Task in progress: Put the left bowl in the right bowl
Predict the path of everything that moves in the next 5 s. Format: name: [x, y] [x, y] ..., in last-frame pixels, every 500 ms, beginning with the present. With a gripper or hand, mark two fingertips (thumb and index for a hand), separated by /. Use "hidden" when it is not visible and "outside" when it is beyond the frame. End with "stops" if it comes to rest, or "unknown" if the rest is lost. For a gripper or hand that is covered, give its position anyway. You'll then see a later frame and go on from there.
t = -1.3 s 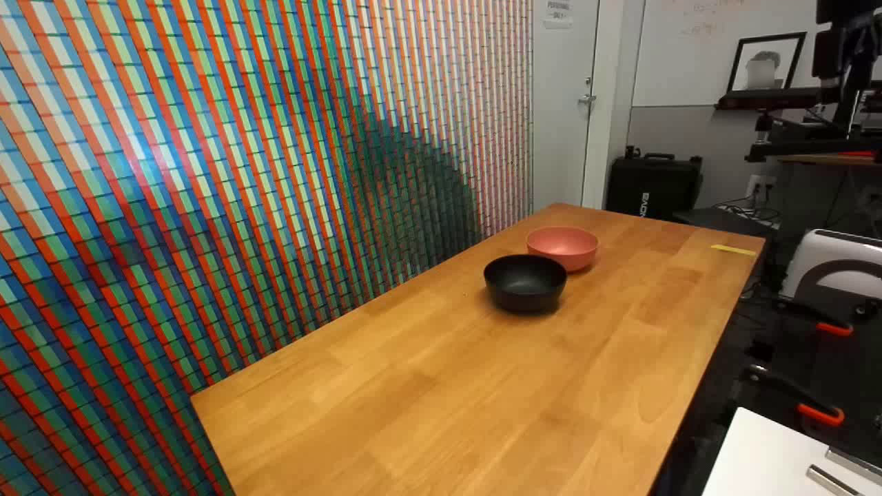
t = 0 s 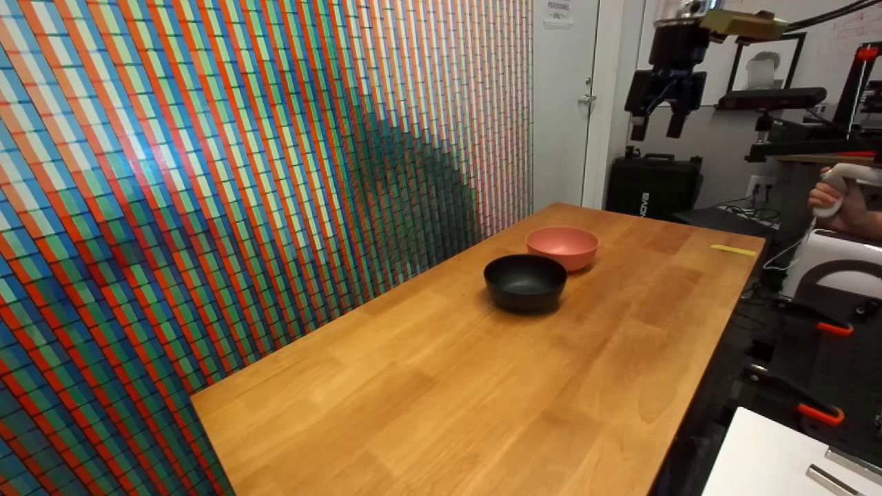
black bowl: [525, 282] [525, 282] [525, 282] [530, 282] [536, 282] [539, 282] [534, 278] [528, 255] [533, 221] [547, 210] [557, 219]
operator's hand: [825, 172]/[812, 192] [802, 218]/[792, 236] [804, 235]/[793, 255] [806, 243]/[796, 262] [808, 250]/[798, 267] [809, 249]/[799, 266] [807, 219]/[797, 235] [800, 190]/[790, 205] [799, 188]/[789, 203] [805, 204]/[796, 219] [808, 217]/[798, 233]
gripper: [671, 138]/[638, 142] [620, 203]/[582, 210] [593, 248]/[556, 257] [585, 266]/[549, 277] [588, 276]/[566, 284] [573, 281]/[568, 283] [568, 275]/[564, 277] [564, 248]/[562, 248] [567, 211]/[565, 211] [583, 202]/[581, 202] [596, 213]/[594, 213]

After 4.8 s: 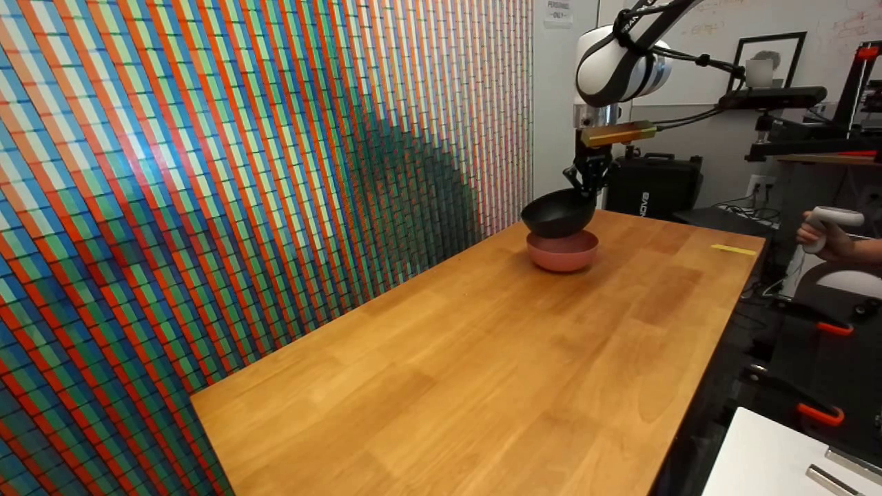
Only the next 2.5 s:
black bowl: [558, 214] [557, 228] [555, 239] stops
operator's hand: [809, 215]/[799, 230] [807, 221]/[796, 237] [810, 214]/[799, 232] [822, 167]/[817, 189] [832, 120]/[830, 144] [852, 93]/[841, 118]
gripper: [593, 206]/[591, 206] [597, 223]/[595, 223] [587, 232]/[584, 232] [591, 224]/[569, 228] [604, 168]/[569, 171] [626, 112]/[598, 123]

